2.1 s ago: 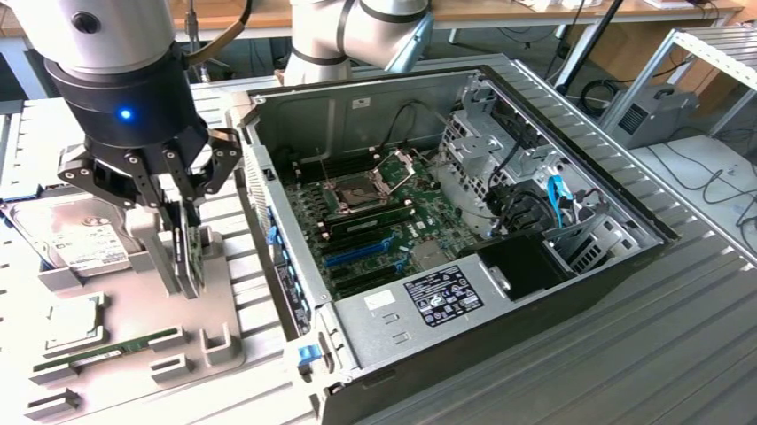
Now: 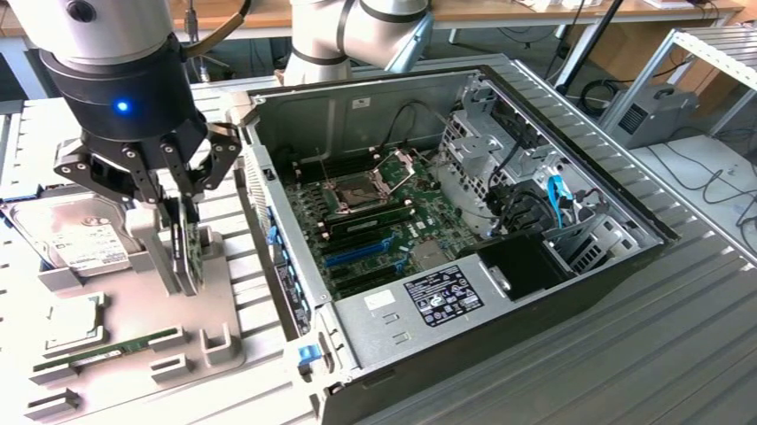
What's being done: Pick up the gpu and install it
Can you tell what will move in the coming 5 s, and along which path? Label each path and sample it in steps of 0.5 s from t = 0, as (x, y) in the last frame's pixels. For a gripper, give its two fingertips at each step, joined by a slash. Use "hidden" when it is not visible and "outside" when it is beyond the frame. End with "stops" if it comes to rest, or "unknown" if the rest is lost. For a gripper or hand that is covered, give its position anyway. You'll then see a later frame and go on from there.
graphics card: (187, 247) (186, 245) (186, 243) (184, 237) (182, 230) (181, 225) stops
gripper: (193, 217)/(175, 220) (193, 216)/(175, 220) (192, 215)/(174, 218) (190, 208)/(171, 211) (187, 200)/(168, 203) (185, 195)/(166, 198) stops

